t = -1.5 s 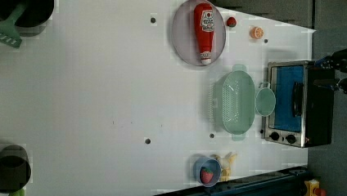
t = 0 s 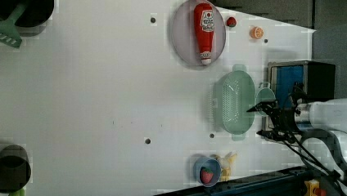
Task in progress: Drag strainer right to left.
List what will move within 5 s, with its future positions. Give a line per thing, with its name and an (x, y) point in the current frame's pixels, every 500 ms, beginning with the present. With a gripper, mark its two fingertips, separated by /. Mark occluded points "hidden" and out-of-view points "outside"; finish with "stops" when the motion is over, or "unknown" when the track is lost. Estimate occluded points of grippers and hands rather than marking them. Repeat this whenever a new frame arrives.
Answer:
green oval strainer: (234, 102) (234, 102) (234, 103) (234, 103) (227, 105) (209, 110) (195, 112) (188, 109) (172, 108) (150, 108) (142, 111)
black robot gripper: (247, 111)/(256, 133) (233, 102)/(237, 125) (223, 95)/(223, 118) (222, 93)/(222, 116) (215, 94)/(216, 118) (196, 99)/(197, 124) (180, 102)/(182, 128) (172, 96)/(171, 122) (152, 94)/(152, 121) (127, 94)/(129, 123) (118, 100)/(121, 129)

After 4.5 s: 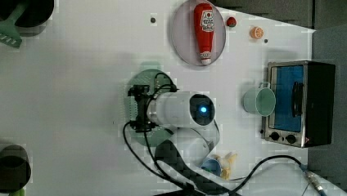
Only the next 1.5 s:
green oval strainer: (150, 108) (142, 111) stops
black robot gripper: (128, 94)/(129, 123) (118, 100)/(121, 129) (133, 106)/(139, 136) (155, 112)/(163, 141)

